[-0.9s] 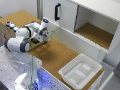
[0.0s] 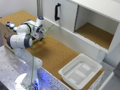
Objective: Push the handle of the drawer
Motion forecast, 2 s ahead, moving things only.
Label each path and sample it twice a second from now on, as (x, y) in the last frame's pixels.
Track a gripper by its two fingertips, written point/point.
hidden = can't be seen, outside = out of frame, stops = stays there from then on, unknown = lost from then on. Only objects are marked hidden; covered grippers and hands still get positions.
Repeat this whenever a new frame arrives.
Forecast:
wooden drawer with black handle: (31, 37) (29, 35) (27, 34) stops
gripper: (39, 36)/(38, 35) (37, 35)/(36, 34) (34, 35)/(33, 33) (34, 35)/(30, 31) (35, 34)/(30, 30)

